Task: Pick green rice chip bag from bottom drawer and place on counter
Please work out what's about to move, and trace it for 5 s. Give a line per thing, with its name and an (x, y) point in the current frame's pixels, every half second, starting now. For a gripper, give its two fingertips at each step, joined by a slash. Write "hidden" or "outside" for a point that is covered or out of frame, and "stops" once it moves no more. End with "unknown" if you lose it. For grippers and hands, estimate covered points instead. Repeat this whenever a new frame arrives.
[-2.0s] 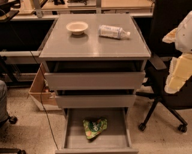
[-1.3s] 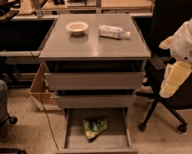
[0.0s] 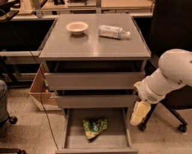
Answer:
robot gripper: (133, 123)/(135, 85) (127, 135)/(132, 98) (118, 149)/(123, 113) (107, 151)/(113, 119) (101, 151)/(107, 122) (99, 147)/(105, 119) (97, 142)/(102, 115) (95, 137)/(101, 113) (95, 135)/(100, 112) (95, 133)/(100, 112) (96, 132)/(100, 112)

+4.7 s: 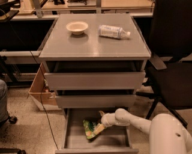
green rice chip bag: (95, 128) (94, 128) (94, 127) (95, 126) (99, 125) (102, 123) (104, 122) (110, 130) (121, 134) (121, 131) (126, 124)
robot gripper: (95, 133)/(100, 112) (96, 132)/(101, 112) (97, 131)/(101, 115) (98, 129)/(102, 116) (101, 126)/(105, 116) (104, 123)/(108, 115) (107, 121)/(110, 114) (112, 129)/(115, 122) (122, 134)/(126, 126) (122, 131)/(126, 123) (128, 124)/(132, 116)

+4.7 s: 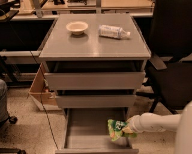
green rice chip bag: (121, 130) (128, 121) (136, 111) (142, 102) (143, 93) (144, 79) (143, 56) (135, 37) (126, 32) (116, 34) (106, 36)
robot gripper: (122, 130)/(126, 122) (131, 121)/(135, 113) (140, 112)/(144, 103) (146, 103)/(150, 94) (147, 94)/(152, 84) (148, 80)/(153, 70) (148, 57)/(154, 45) (140, 39)/(146, 27) (131, 34)/(137, 23) (121, 36)/(126, 26) (111, 38)/(116, 28)

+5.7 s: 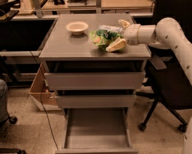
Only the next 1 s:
robot gripper: (107, 50)/(119, 21) (114, 52)/(126, 20) (132, 56)/(144, 21)

